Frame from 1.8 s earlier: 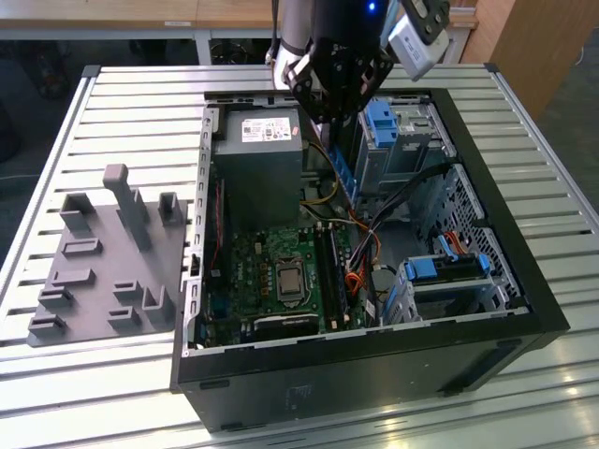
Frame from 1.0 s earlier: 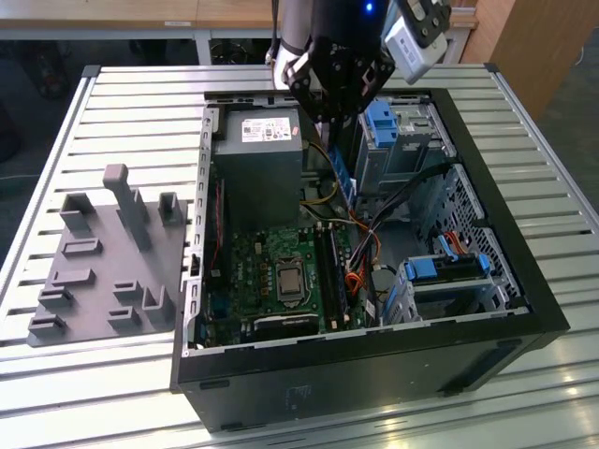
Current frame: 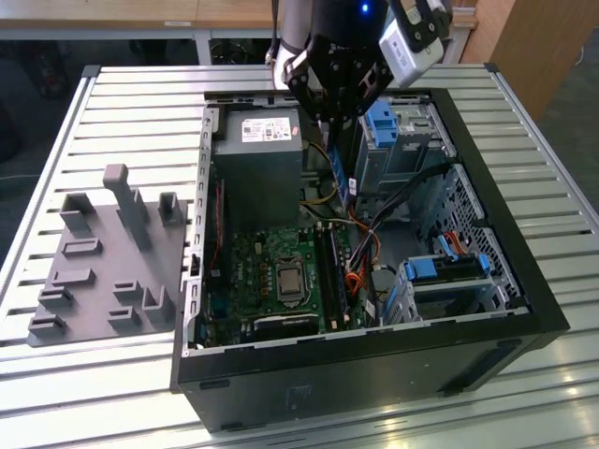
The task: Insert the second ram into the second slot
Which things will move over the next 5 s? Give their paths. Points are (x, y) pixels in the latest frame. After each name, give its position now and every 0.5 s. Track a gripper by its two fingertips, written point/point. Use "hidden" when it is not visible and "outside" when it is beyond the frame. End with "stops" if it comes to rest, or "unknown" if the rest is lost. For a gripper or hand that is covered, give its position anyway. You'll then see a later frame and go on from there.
blue RAM stick: (333, 151) (333, 151) (333, 151) (333, 152) (333, 155) (333, 157) (333, 158) (332, 160) stops
black robot gripper: (329, 144)/(335, 143) (329, 144)/(335, 143) (329, 144)/(335, 144) (329, 146)/(336, 145) (329, 149)/(336, 148) (329, 151)/(336, 150) (329, 153)/(335, 152) (328, 154)/(335, 153) stops

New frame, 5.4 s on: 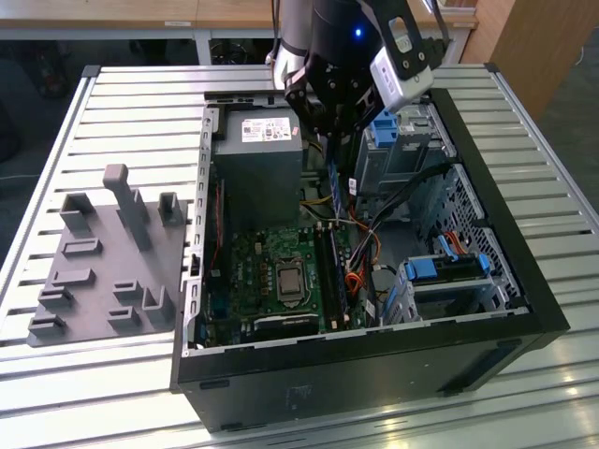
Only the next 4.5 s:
blue RAM stick: (332, 165) (331, 166) (331, 168) (331, 169) (331, 170) (331, 172) (331, 173) (331, 176) (330, 178) (330, 181)
black robot gripper: (328, 159)/(335, 158) (328, 161)/(334, 160) (328, 162)/(334, 161) (328, 163)/(334, 162) (328, 164)/(334, 163) (328, 166)/(334, 165) (328, 167)/(334, 166) (327, 171)/(334, 170) stops

